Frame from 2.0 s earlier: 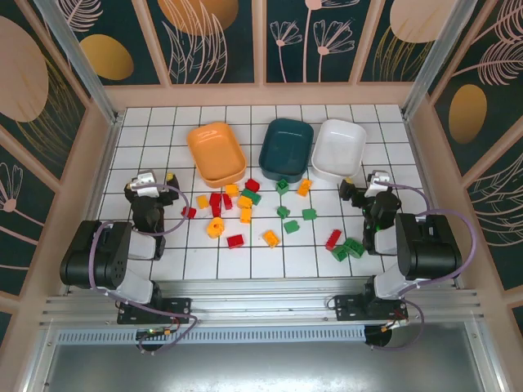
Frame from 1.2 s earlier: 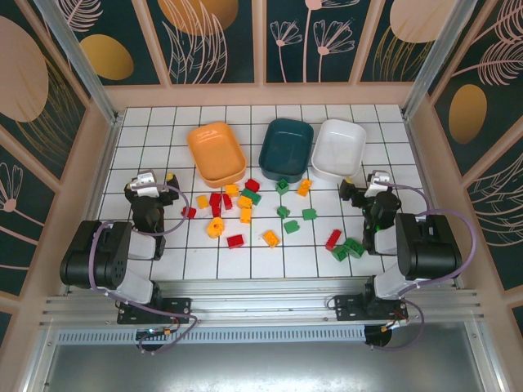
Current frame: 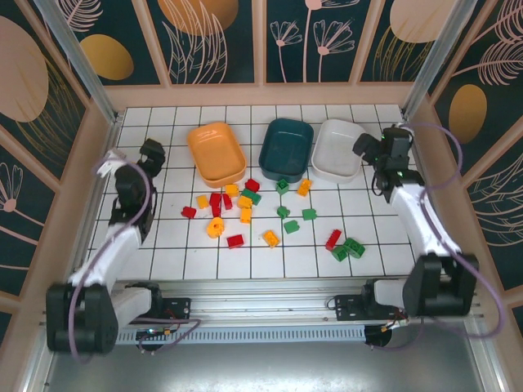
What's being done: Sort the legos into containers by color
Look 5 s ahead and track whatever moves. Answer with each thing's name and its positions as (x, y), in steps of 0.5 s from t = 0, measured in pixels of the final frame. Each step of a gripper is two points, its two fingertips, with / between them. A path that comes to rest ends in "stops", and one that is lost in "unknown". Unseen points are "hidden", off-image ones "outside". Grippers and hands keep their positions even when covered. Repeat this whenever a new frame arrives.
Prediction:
dark teal container: (286, 150) (286, 150) (286, 150) (278, 149) (270, 148) stops
white container: (338, 150) (338, 150) (338, 150) (328, 150) (319, 150) (315, 150) stops
robot's left gripper: (135, 162)/(150, 141) (175, 152)/(190, 139) (191, 156)/(204, 150) (196, 150)/(198, 150) (197, 140)/(198, 140) (192, 147)/(208, 144) (171, 140)/(194, 128) (194, 200)/(210, 187) stops
robot's right gripper: (365, 141)/(390, 156) (357, 150)/(373, 158) (354, 158)/(361, 161) (344, 159)/(347, 160) (339, 156)/(341, 157) (328, 154)/(340, 157) (354, 158)/(371, 170) (354, 206)/(372, 222) (352, 236)/(369, 252) (343, 240)/(360, 256) (343, 239)/(357, 253)

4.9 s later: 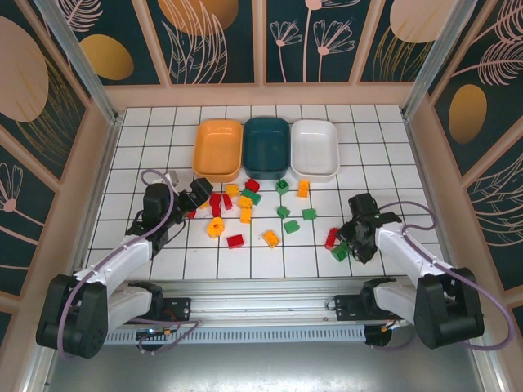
large green lego brick: (353, 247) hidden hidden hidden (314, 145) (314, 145) (314, 145) (314, 145) (314, 145) (314, 145) hidden
long red lego brick: (331, 238) (331, 238) (331, 238) (331, 238) (331, 238) (331, 238) (330, 237) (329, 235) (307, 203) (279, 163) (268, 152)
robot's left gripper: (194, 196)/(209, 183) (194, 196)/(210, 182) (202, 192)/(216, 179) (201, 192)/(215, 180) (201, 193)/(214, 182) (213, 203)/(224, 191) (215, 187)/(226, 175) (217, 185)/(228, 173) (215, 185)/(227, 172) (206, 186)/(220, 172) (205, 193)/(218, 181)
robot's right gripper: (342, 239)/(358, 254) (344, 223)/(358, 234) (324, 150)/(339, 157) (307, 136)/(327, 139) (316, 171)/(336, 175) (326, 218)/(342, 223) (321, 227)/(332, 231) (326, 224)/(331, 226) (320, 205)/(324, 207) (277, 151)/(281, 152) (263, 139)/(271, 140)

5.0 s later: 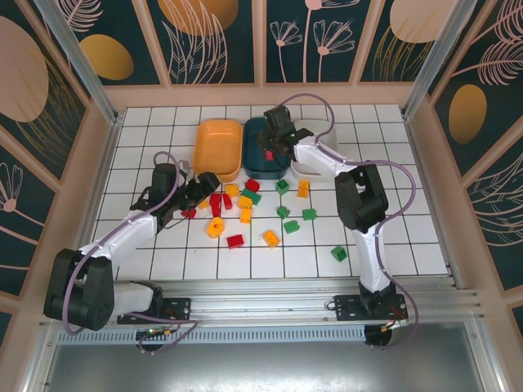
round yellow lego piece: (215, 228) (215, 228) hidden hidden hidden hidden hidden (223, 151) stops
robot's left gripper: (205, 193)/(218, 181) (207, 213)/(224, 206) (204, 229)/(223, 228) (214, 224)/(223, 224) (215, 162)/(225, 160) (216, 142)/(225, 139) (216, 154)/(227, 151) (209, 147)/(232, 138) (212, 194)/(233, 184) stops
robot's right gripper: (263, 139)/(271, 140) (269, 148)/(280, 150) (285, 179)/(298, 181) (295, 186)/(308, 189) (321, 189)/(334, 194) (331, 195)/(347, 201) (330, 189)/(347, 195) (333, 205)/(352, 215) (336, 235)/(353, 251) (337, 253)/(349, 267) (338, 252)/(351, 266)

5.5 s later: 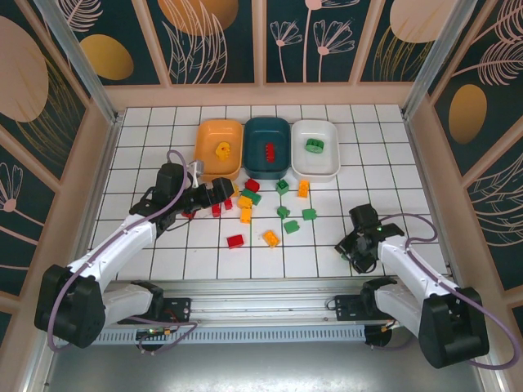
square green lego brick: (346, 254) hidden hidden hidden hidden (306, 164) (306, 164) (306, 164) (306, 164) hidden hidden
robot's left gripper: (214, 195)/(233, 187) (214, 194)/(234, 186) (215, 191)/(234, 181) (202, 187)/(222, 174) (198, 181)/(217, 168) (195, 191)/(213, 177) (182, 207)/(199, 188) (180, 205)/(197, 186) (180, 203)/(198, 184) (184, 206)/(203, 189) (186, 209)/(204, 194)
robot's right gripper: (341, 252)/(353, 263) (343, 249)/(352, 256) (341, 218)/(350, 224) (317, 155)/(326, 158) (306, 141)/(323, 146) (272, 173)/(288, 174) (221, 236)/(243, 229) (228, 239)/(241, 234) (236, 193)/(249, 191) (255, 142)/(267, 143) (258, 142)/(276, 142)

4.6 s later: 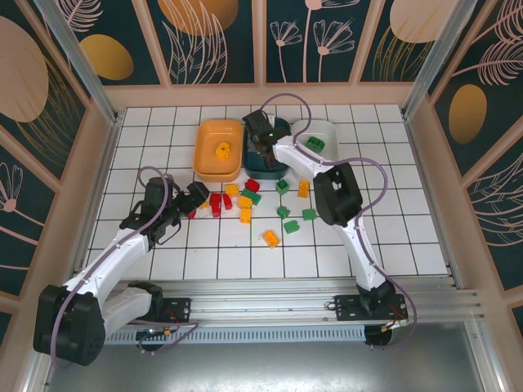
small red lego brick: (216, 211) (216, 211) (216, 211) (216, 211) (216, 211) (216, 211) hidden hidden hidden hidden (255, 164)
robot's left gripper: (185, 207)/(204, 190) (187, 209)/(204, 195) (192, 202)/(205, 192) (208, 202)/(220, 199) (213, 205)/(223, 203) (209, 204)/(223, 202) (210, 210)/(221, 209) (210, 206)/(216, 205) (242, 165)/(247, 164) (258, 146)/(271, 145) (244, 139)/(265, 139)
robot's right gripper: (255, 142)/(268, 143) (259, 146)/(277, 146) (283, 195)/(294, 194) (296, 187)/(306, 188) (298, 189)/(308, 190) (299, 190)/(310, 191) (298, 191)/(309, 192) (298, 192)/(309, 193) (309, 193)/(320, 195) (313, 197)/(327, 200) (302, 190)/(320, 194)

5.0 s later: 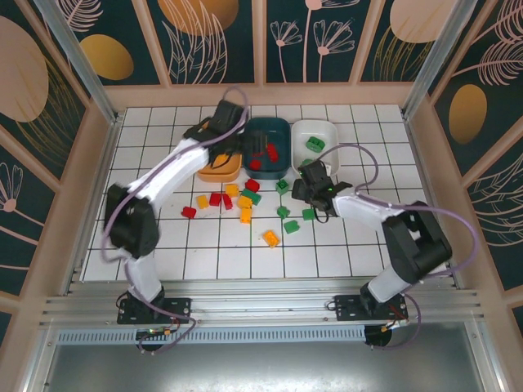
rectangular yellow lego brick: (270, 238) (270, 238) (270, 238) (270, 238) (270, 238) (270, 238) hidden hidden hidden hidden (221, 169)
robot's left gripper: (238, 142)/(261, 142) (187, 189)/(216, 184) (171, 212)/(196, 199) (183, 235)/(203, 220) (183, 231)/(203, 216) (192, 223)/(214, 212) (203, 208)/(225, 198) (208, 201)/(230, 192) (206, 198)/(228, 188) (175, 191)/(194, 175) (172, 202)/(191, 185)
robot's right gripper: (300, 189)/(319, 193) (302, 187)/(311, 190) (268, 180)/(277, 180) (226, 161)/(235, 159) (220, 145)/(237, 141) (252, 176)/(267, 173) (264, 234)/(282, 225) (268, 235)/(279, 230) (268, 236)/(275, 232) (222, 186)/(231, 183) (214, 157)/(224, 155)

